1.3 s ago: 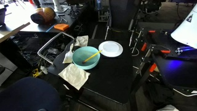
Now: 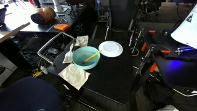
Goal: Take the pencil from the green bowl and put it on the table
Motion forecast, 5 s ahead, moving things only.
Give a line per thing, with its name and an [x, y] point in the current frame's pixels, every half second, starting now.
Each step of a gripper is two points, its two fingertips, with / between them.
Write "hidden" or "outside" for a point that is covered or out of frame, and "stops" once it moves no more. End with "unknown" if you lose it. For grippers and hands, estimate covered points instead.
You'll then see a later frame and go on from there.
gripper: outside [99, 9]/[106, 16] [88, 24]/[94, 32] [86, 30]/[91, 38] [88, 34]/[94, 42] [90, 42]/[95, 51] [90, 47]/[94, 57] [90, 51]/[93, 61] [91, 53]/[93, 63] [92, 54]/[94, 63] [92, 57]/[93, 60]

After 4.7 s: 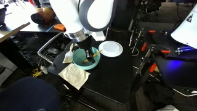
yellow pencil: [93, 56] [93, 57] [90, 53] [91, 42] [95, 32] [96, 30] [95, 31] [94, 36] [93, 40] [93, 42] [92, 45]
gripper: [92, 55]/[94, 62] [92, 58]/[92, 59] [89, 54]/[89, 55] [90, 42]/[90, 43] [94, 32]/[94, 33] [95, 30]/[95, 31] [94, 31]/[94, 32] [93, 35]/[93, 35] [94, 41]/[94, 41] [94, 43]/[96, 44] [89, 35]/[95, 39]

